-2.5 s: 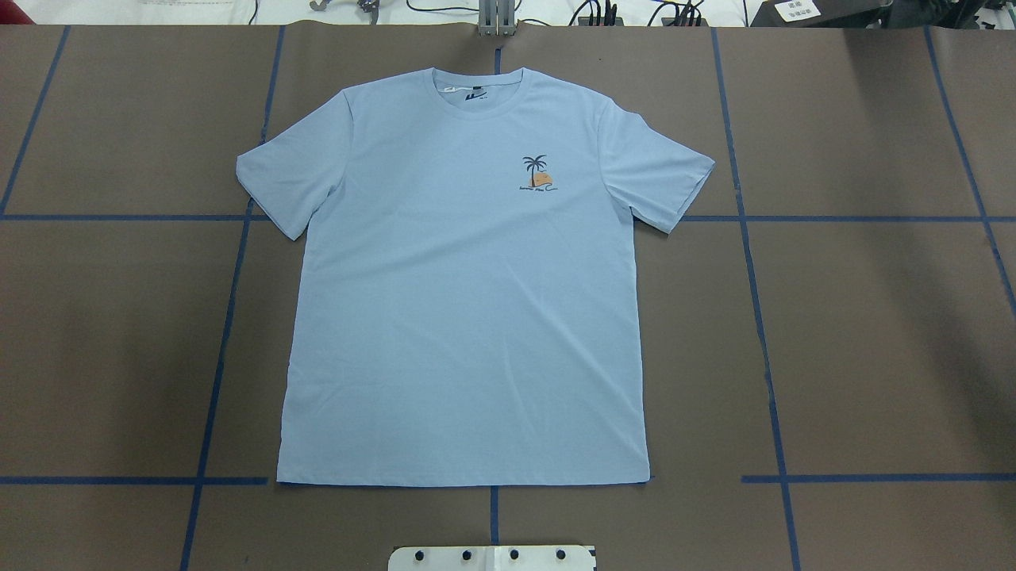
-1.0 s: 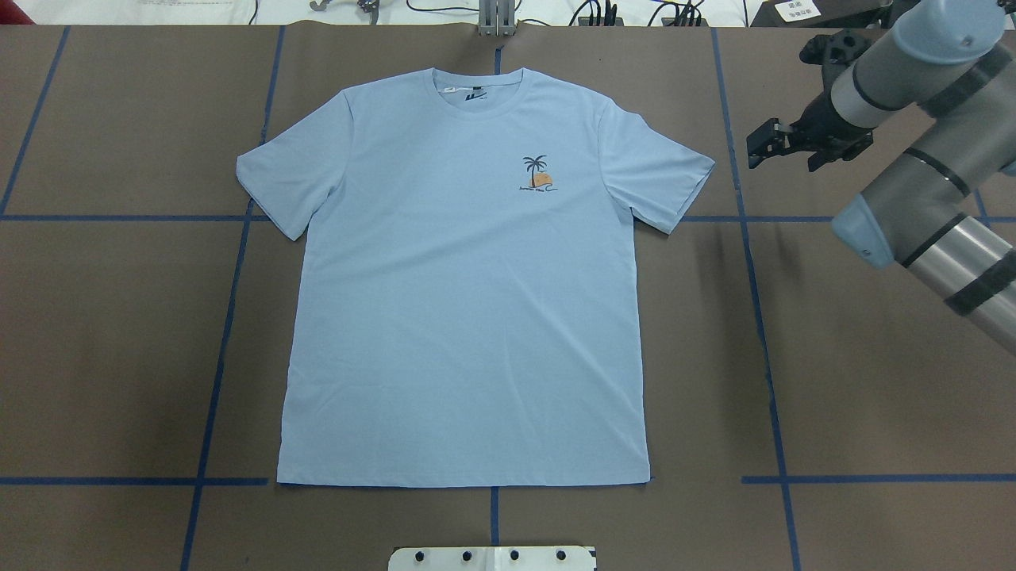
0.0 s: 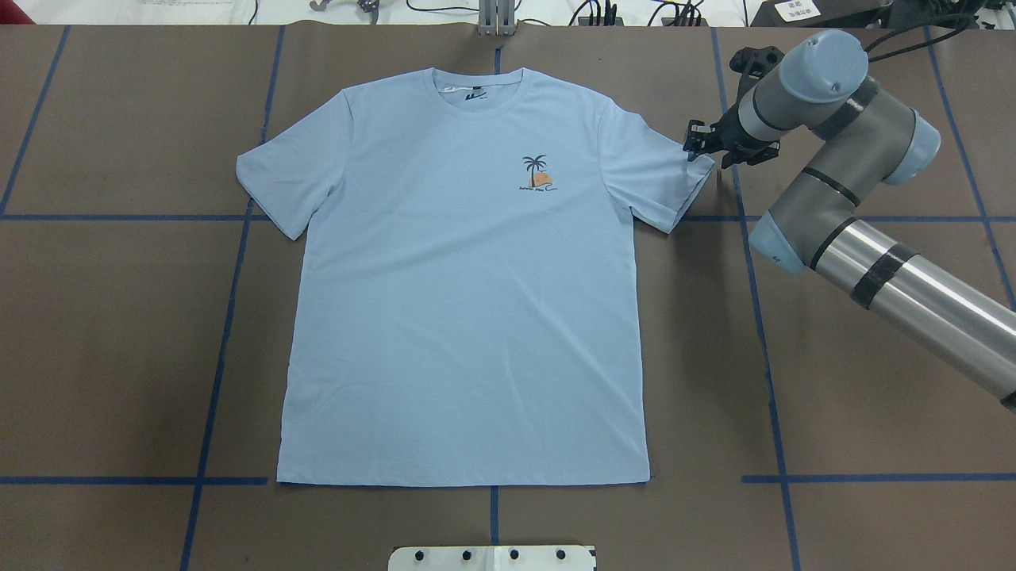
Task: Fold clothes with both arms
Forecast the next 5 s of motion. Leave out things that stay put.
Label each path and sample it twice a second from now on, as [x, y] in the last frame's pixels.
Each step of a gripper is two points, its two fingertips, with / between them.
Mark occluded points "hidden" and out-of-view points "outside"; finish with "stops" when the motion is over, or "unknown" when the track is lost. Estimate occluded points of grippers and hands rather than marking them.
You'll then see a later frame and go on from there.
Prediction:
robot's left gripper: outside outside outside outside outside outside/[20, 150] [131, 131]/[181, 131] [208, 152]/[251, 149] [229, 163]/[259, 160] [244, 166]/[248, 166] [278, 146]/[278, 146]
robot's right gripper: [691, 158]/[723, 164] [701, 165]/[701, 165] [664, 160]/[664, 160] [528, 154]/[528, 154] [483, 149]/[495, 155] [476, 150]/[523, 173] [577, 169]/[628, 199] [646, 183]/[696, 214] stops

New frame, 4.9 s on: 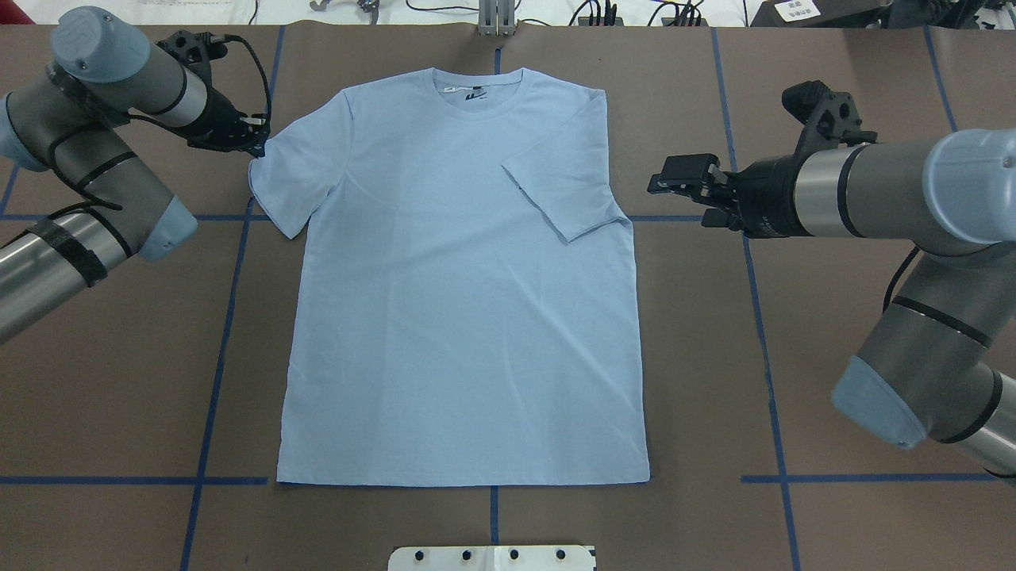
robot's left gripper: [266, 153]/[266, 153] [366, 152]/[367, 152] [412, 152]/[414, 151] [419, 196]/[454, 177] [411, 225]/[452, 199] [404, 225]/[447, 197] [397, 225]/[441, 197] [387, 228]/[430, 200] [349, 265]/[396, 237] [304, 412]/[358, 387] [272, 490]/[319, 467]
robot's right gripper: [652, 186]/[702, 217] [653, 187]/[702, 218] [651, 189]/[700, 219] [614, 232]/[664, 264] [573, 370]/[627, 397] [608, 438]/[657, 468] [623, 463]/[670, 490] [634, 474]/[653, 485] [633, 481]/[634, 482] [627, 471]/[628, 471] [631, 468]/[632, 468]

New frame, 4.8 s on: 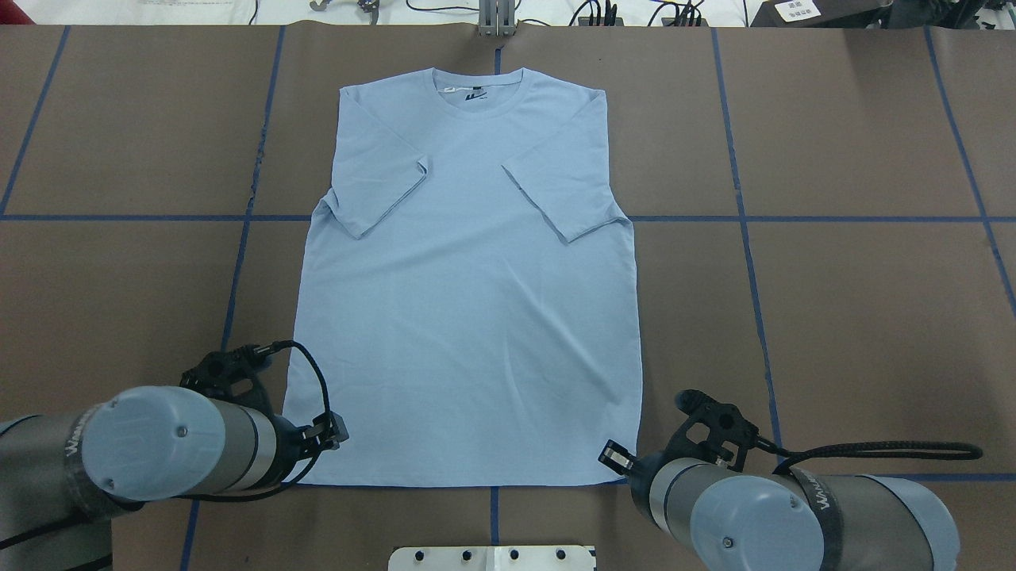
light blue t-shirt: [467, 287] [467, 287] [467, 287] [468, 287] [469, 287] [471, 286] [478, 279] [485, 272] [490, 260] [485, 231] [481, 205]
robot's left gripper: [283, 467]/[334, 442] [270, 503]/[312, 481] [270, 500]/[308, 481] [271, 495]/[306, 478] [279, 491]/[300, 481] [311, 485]/[312, 485] [329, 492]/[329, 492] [332, 486]/[332, 486] [332, 330]/[332, 330] [317, 224]/[317, 224] [321, 154]/[322, 154]
robot's right gripper: [628, 468]/[629, 468] [633, 468]/[634, 468] [635, 468]/[635, 468] [636, 468]/[636, 468] [636, 468]/[636, 469] [637, 467]/[638, 467] [677, 475]/[678, 475] [701, 466]/[701, 467] [645, 308]/[646, 308] [638, 194]/[639, 195] [628, 140]/[629, 140]

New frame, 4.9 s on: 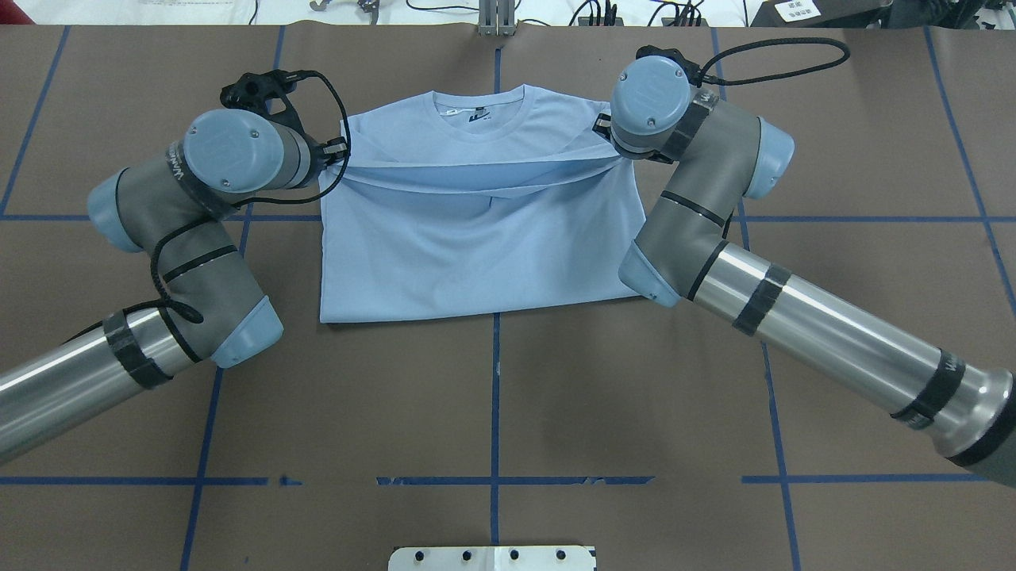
light blue t-shirt: [481, 206] [481, 200] [481, 195] [481, 195] [481, 195] [481, 195] [481, 195] [489, 216] [549, 311] [556, 335] [557, 341]
robot's left gripper: [321, 164]/[322, 164] [322, 129]/[322, 129] [327, 125]/[329, 125] [328, 129]/[341, 124] [331, 147]/[345, 141] [328, 152]/[342, 146] [325, 155]/[340, 150] [327, 156]/[342, 150] [349, 178]/[366, 170] [356, 251]/[376, 240] [342, 318]/[366, 306]
robot's right gripper: [631, 149]/[632, 149] [627, 116]/[627, 116] [612, 114]/[618, 116] [606, 125]/[634, 136] [641, 216]/[674, 233] [630, 247]/[663, 268] [644, 257]/[652, 262] [648, 302]/[650, 303] [667, 482]/[670, 484] [651, 506]/[684, 523] [651, 362]/[705, 400]

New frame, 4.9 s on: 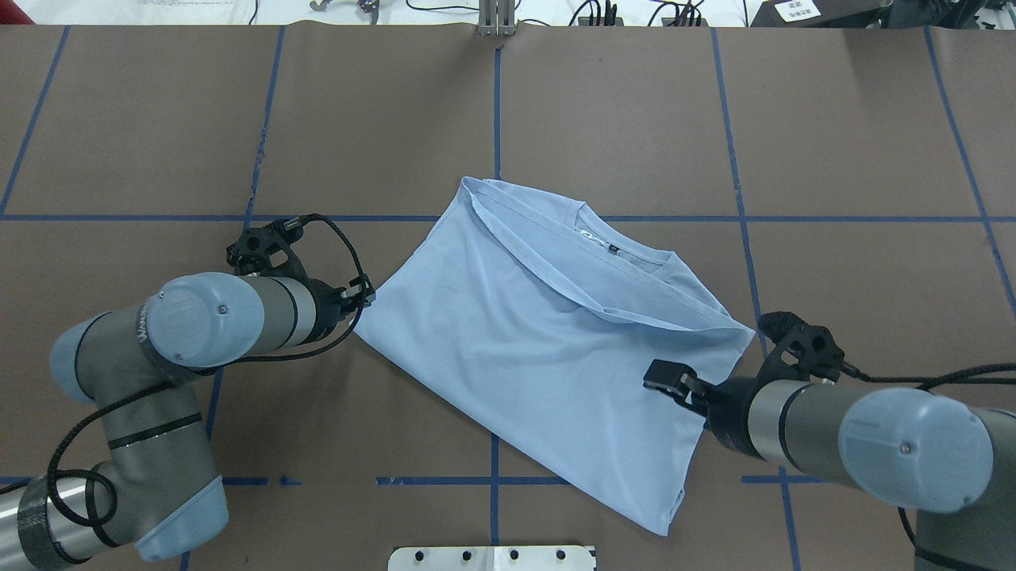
light blue t-shirt: [557, 341] [557, 341] [557, 341] [557, 341] [543, 336] [504, 309] [467, 265] [457, 248] stops
robot's left gripper: [344, 310]/[368, 298] [343, 331]/[366, 320] [353, 330]/[373, 320] [349, 328]/[365, 320] [350, 315]/[351, 315] [317, 204]/[318, 203] [342, 109]/[343, 108] [343, 81]/[345, 80] [320, 101]/[323, 99] [315, 108]/[319, 107] [316, 114]/[321, 112]
robot's right gripper: [649, 385]/[704, 422] [650, 330]/[701, 369] [652, 330]/[703, 368] [651, 330]/[701, 368] [647, 330]/[698, 368] [637, 324]/[687, 361] [618, 312]/[667, 349] [604, 304]/[652, 340] [547, 313]/[585, 332] [529, 344]/[559, 349] [536, 343]/[561, 343]

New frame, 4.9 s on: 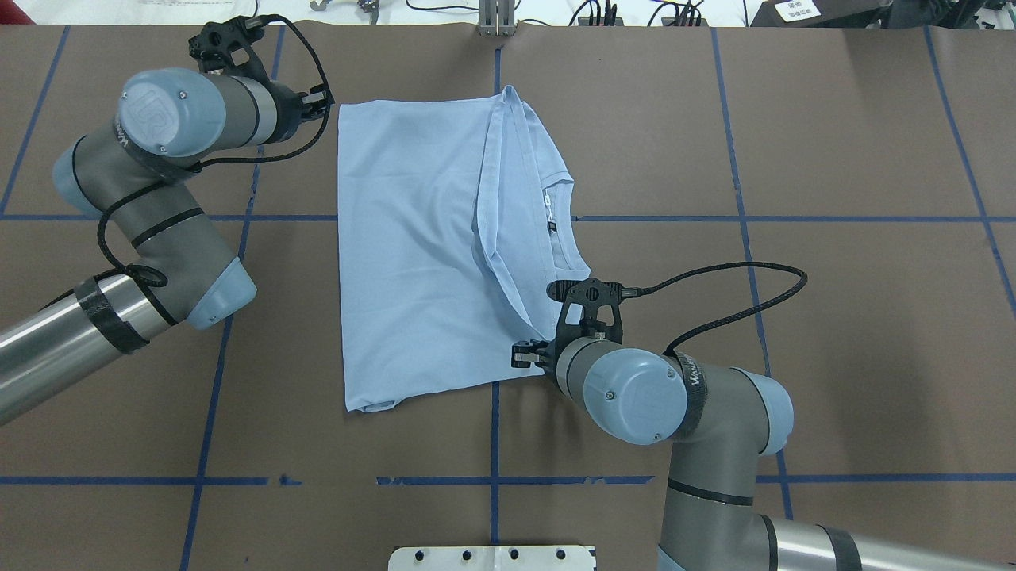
robot's left gripper: [316, 113]/[321, 111] [318, 118]/[323, 116] [321, 123]/[325, 121] [317, 127]/[321, 125] [316, 128]/[320, 126] [316, 129]/[322, 127] [319, 131]/[325, 129] [325, 133]/[332, 130] [323, 148]/[339, 140] [319, 150]/[337, 141] [322, 158]/[340, 148]
robot's right gripper: [534, 346]/[561, 347] [539, 332]/[559, 331] [542, 333]/[542, 333] [567, 335]/[568, 335] [568, 367]/[569, 367] [556, 353]/[583, 354] [550, 323]/[583, 343] [546, 335]/[580, 363] [540, 347]/[575, 378] [539, 350]/[567, 375] [548, 365]/[550, 367]

